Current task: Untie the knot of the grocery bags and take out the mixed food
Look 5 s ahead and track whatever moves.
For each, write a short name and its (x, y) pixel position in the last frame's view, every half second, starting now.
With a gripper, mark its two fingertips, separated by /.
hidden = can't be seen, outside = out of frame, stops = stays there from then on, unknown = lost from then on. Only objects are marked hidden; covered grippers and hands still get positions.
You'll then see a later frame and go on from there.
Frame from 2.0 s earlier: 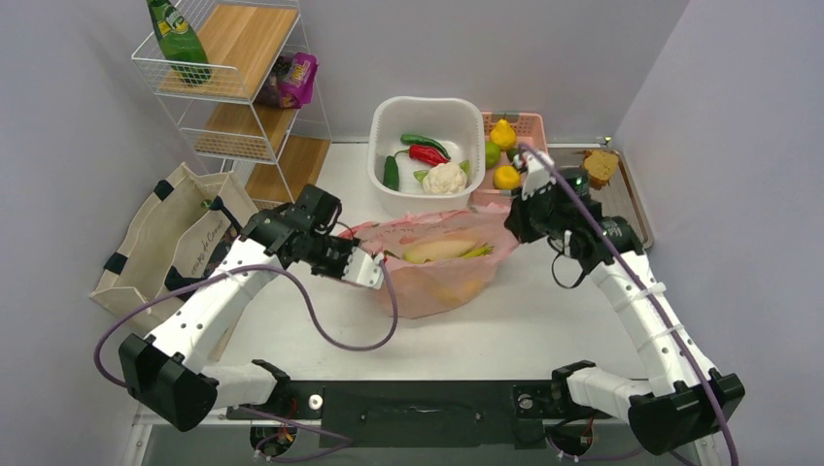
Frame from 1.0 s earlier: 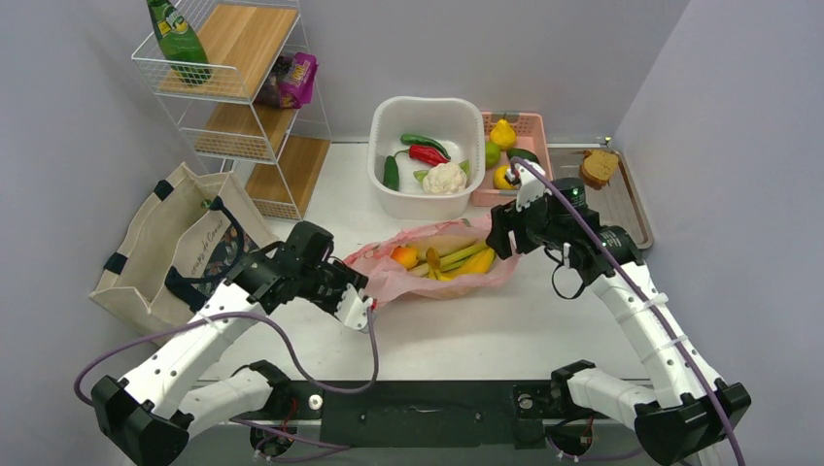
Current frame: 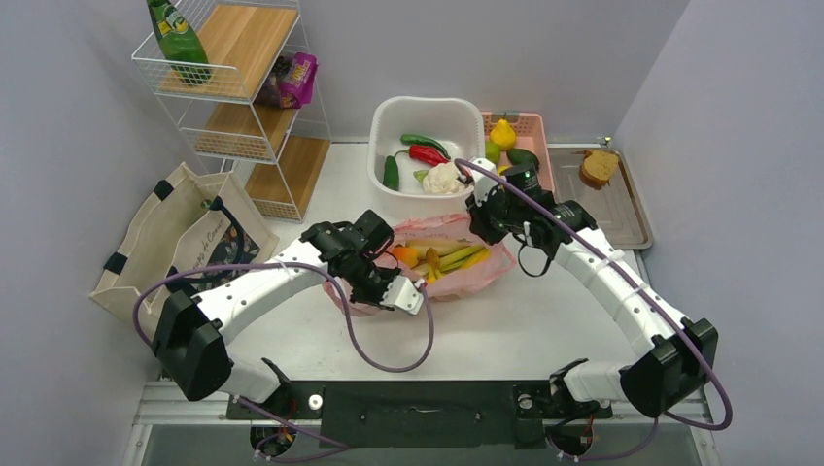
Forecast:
pink plastic bag: (429, 261) (435, 252) (434, 257) (429, 257) (422, 261) (445, 268) (444, 274) (439, 282) stops
yellow banana bunch: (457, 263) (463, 268) (463, 270) (463, 272) (451, 259) (447, 297) stops
white radish with leaves: (436, 245) (451, 246) (451, 248) (447, 251) (444, 242) (453, 249) (447, 251) stops
green celery stalk: (451, 259) (458, 266) (458, 266) (453, 268) (443, 273) (453, 273) stops
robot's left gripper: (387, 302)/(384, 308) (413, 251)/(408, 272) (446, 245)/(435, 267) (436, 282)/(429, 289) (441, 258)/(439, 261) (426, 262)/(425, 266) (414, 258)/(409, 274) (405, 289)/(400, 301) (395, 309)/(392, 315) (389, 312)/(387, 317) (380, 318)/(378, 322)
robot's right gripper: (470, 229)/(472, 227) (482, 218)/(484, 217) (474, 233)/(476, 232) (475, 237)/(477, 235) (483, 240)/(485, 238) (490, 224)/(495, 222) (457, 242)/(472, 223) (440, 278)/(446, 264) (436, 317)/(444, 296) (425, 326)/(441, 305) (435, 325)/(438, 320)

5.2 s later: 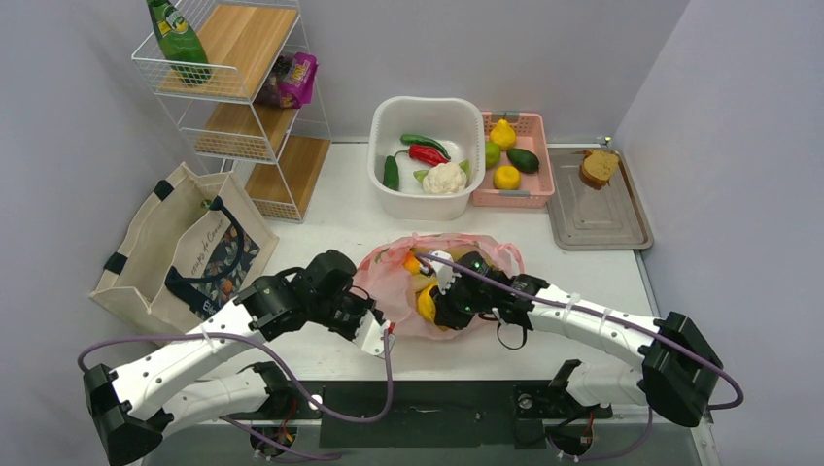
pink plastic bag: (438, 284) (438, 283) (438, 284) (439, 285) (437, 283) (435, 283) (435, 283) (434, 284) (433, 283) (429, 273) (429, 264)
yellow banana bunch: (442, 300) (429, 271) (412, 278) (448, 193) (534, 96) (529, 132) (519, 142) stops
white radish with leaves: (447, 256) (443, 251) hidden (442, 251) (442, 251) (442, 251) (442, 251) (442, 251) (441, 250) (437, 247) (435, 242)
green celery stalk: (453, 277) hidden hidden (452, 273) (452, 272) (452, 272) (452, 272) (452, 272) (451, 271) (444, 265) (442, 263)
robot's left gripper: (377, 319)/(376, 323) (382, 308)/(381, 313) (381, 276)/(375, 308) (366, 254)/(367, 293) (379, 234)/(381, 271) (372, 218)/(375, 253) (378, 218)/(380, 253) (422, 259)/(421, 267) (425, 260)/(420, 280) (418, 246)/(411, 267) (412, 251)/(410, 257)
robot's right gripper: (437, 320)/(439, 317) (430, 287)/(432, 283) (415, 296)/(416, 292) (443, 208)/(445, 204) (526, 89)/(530, 90) (513, 117)/(515, 120) (491, 113)/(511, 126) (478, 157)/(506, 149) (470, 211)/(490, 203) (474, 216)/(492, 209) (478, 213)/(496, 206)

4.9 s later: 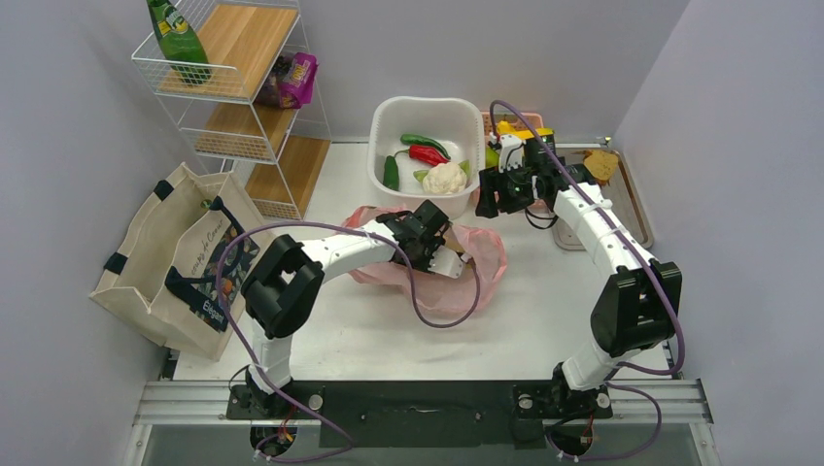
pink plastic bag: (429, 261) (431, 273) (431, 279) (430, 278) (430, 278) (430, 278) (431, 277) (432, 277) (432, 277) (433, 273) (439, 267)
orange mango: hidden hidden (429, 246) (437, 202) (439, 180) (458, 173) (487, 174) (516, 176) (530, 176) stops
robot's left gripper: (412, 246)/(408, 257) (428, 256)/(425, 267) (435, 241)/(435, 254) (431, 166)/(436, 177) (437, 161)/(441, 171) (400, 138)/(414, 161) (420, 217)/(426, 250) (434, 260)/(433, 281) (428, 263)/(427, 292) (425, 274)/(425, 282) (436, 258)/(436, 275)
robot's right gripper: (477, 213)/(496, 206) (477, 210)/(495, 204) (472, 204)/(492, 197) (446, 207)/(470, 176) (428, 208)/(454, 179) (489, 155)/(510, 147) (511, 153)/(531, 150) (510, 161)/(537, 157) (510, 162)/(540, 158) (499, 237)/(520, 234) (491, 241)/(508, 236)

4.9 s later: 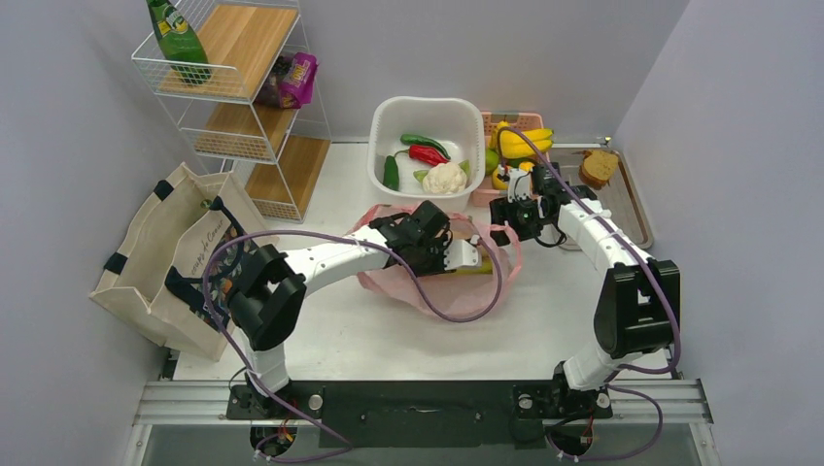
pink plastic bag: (438, 261) (443, 284) (442, 286) (440, 283) (438, 279) (433, 271) (434, 270) (434, 270) (437, 272) (440, 283) (440, 286)
white radish with leaves: (440, 248) (438, 258) (440, 260) (442, 259) (444, 259) (445, 257) (445, 248) (443, 246) (427, 145) (424, 106) (423, 130)
robot's left gripper: (433, 266)/(433, 274) (416, 247)/(416, 275) (383, 258)/(379, 289) (370, 295)/(369, 297) (369, 281)/(368, 284) (371, 274)/(370, 277) (378, 266)/(377, 269) (379, 253)/(379, 256) stops
robot's right gripper: (490, 245)/(508, 240) (489, 193)/(507, 183) (439, 243)/(444, 230) (436, 270)/(435, 257) (443, 261)/(440, 244) (440, 265)/(437, 241) (441, 263)/(440, 244) (441, 259)/(444, 237) (422, 150)/(436, 135) (423, 65)/(439, 69) (417, 110)/(438, 114)

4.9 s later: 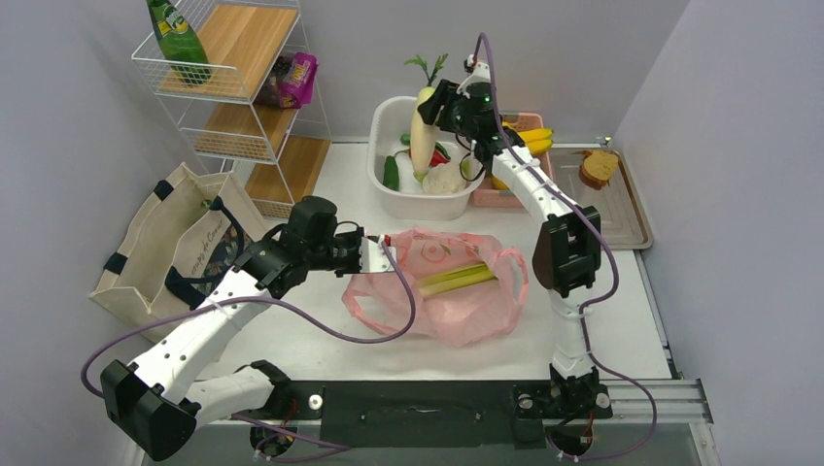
white radish with leaves: (425, 125) (410, 163) stops
robot's left gripper: (378, 252)/(378, 255) (381, 248)/(381, 251) (381, 240)/(382, 243) (392, 261)/(389, 281) (400, 285)/(388, 312) (401, 281)/(400, 284) (392, 289)/(391, 292) (386, 297)/(385, 300) (365, 306)/(364, 309) (354, 306)/(353, 309) (359, 293)/(358, 295)
robot's right gripper: (420, 110)/(438, 113) (429, 119)/(459, 115) (447, 248)/(452, 230) (447, 272)/(448, 260) (460, 237)/(463, 224) (448, 245)/(450, 231) (430, 281)/(429, 274) (426, 301)/(422, 277) (432, 285)/(431, 281) (448, 263)/(447, 256) (435, 283)/(431, 275)

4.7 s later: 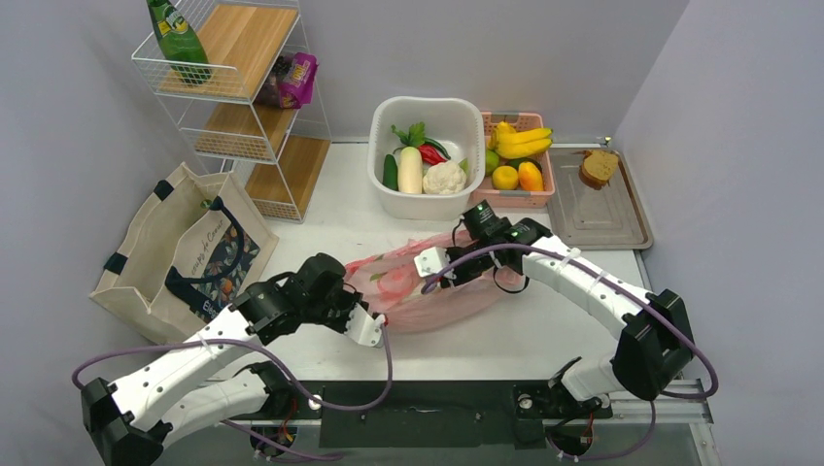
pink plastic bag: (429, 283) (424, 276) (419, 269) (414, 266) (407, 258) (406, 252) (406, 258) (411, 260) (420, 255) (420, 253) (415, 249)
green celery stalk: (452, 269) (449, 268) (446, 268) (442, 269) (434, 245) (428, 229) (426, 237) (423, 240) (417, 235) (385, 217) (380, 200)
robot's left gripper: (353, 303)/(352, 305) (354, 289)/(353, 300) (380, 244)/(390, 280) (369, 250)/(370, 253) (357, 260)/(359, 263) (354, 245)/(366, 264) (356, 204)/(369, 240) (389, 236)/(388, 267) (367, 231)/(368, 244) (326, 210)/(333, 225) (324, 191)/(331, 205)
robot's right gripper: (443, 283)/(440, 275) (439, 270)/(436, 261) (434, 268)/(433, 259) (439, 273)/(437, 264) (428, 240)/(430, 231) (413, 232)/(416, 223) (421, 243)/(422, 234) (420, 254)/(421, 245) (448, 265)/(449, 239) (469, 279)/(467, 252) (469, 278)/(469, 254)

